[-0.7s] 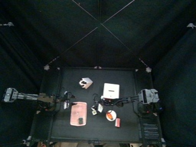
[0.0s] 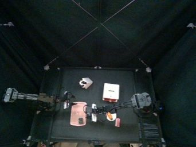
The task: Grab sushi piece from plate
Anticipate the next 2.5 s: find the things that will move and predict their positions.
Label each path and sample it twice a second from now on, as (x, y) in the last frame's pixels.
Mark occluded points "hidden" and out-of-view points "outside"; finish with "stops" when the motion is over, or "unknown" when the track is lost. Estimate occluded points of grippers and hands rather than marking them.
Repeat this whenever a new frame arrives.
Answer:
robot's right gripper: (87, 114) (83, 117) stops

